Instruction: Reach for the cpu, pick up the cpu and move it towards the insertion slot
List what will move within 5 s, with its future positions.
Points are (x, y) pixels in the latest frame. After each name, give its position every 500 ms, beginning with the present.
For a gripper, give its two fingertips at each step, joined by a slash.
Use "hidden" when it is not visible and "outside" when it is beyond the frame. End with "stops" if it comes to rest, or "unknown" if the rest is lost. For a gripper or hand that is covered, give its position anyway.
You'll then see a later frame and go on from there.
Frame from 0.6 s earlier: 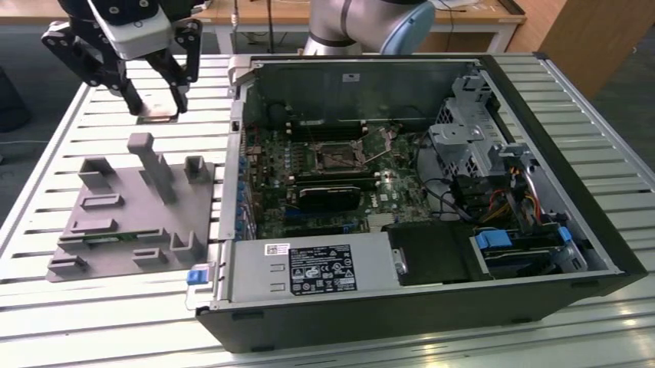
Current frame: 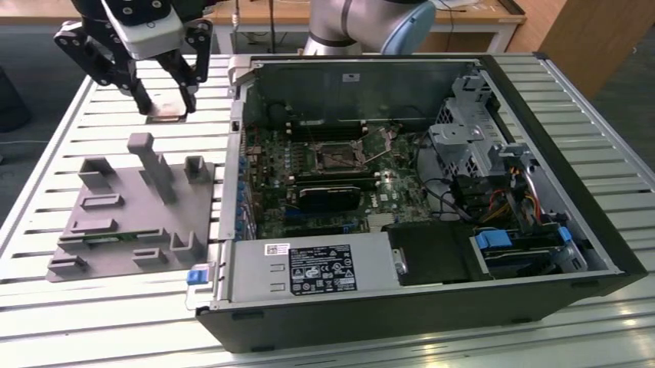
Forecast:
square silver CPU: (167, 108) (180, 108) (193, 106) (204, 104) (214, 102) (223, 101) (235, 100) (246, 99) (258, 98) (264, 94) (270, 90)
gripper: (190, 108)/(150, 110) (203, 108)/(164, 109) (215, 107)/(177, 108) (225, 105)/(187, 107) (234, 104)/(196, 105) (243, 103)/(206, 104) (254, 102)/(217, 103) (264, 101)/(228, 102) (276, 100)/(241, 101) (288, 99)/(253, 100) (291, 93)/(256, 94)

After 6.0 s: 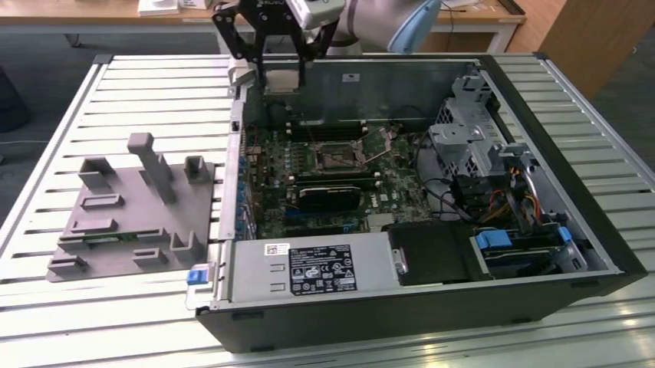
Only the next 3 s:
square silver CPU: (283, 82) (291, 80) (299, 77) (307, 75) (316, 74) (324, 72) (329, 72)
gripper: (299, 83)/(266, 84) (307, 81)/(274, 82) (316, 79)/(283, 79) (324, 77)/(291, 78) (332, 76)/(300, 76) (340, 75)/(308, 75) (348, 74)/(316, 74)

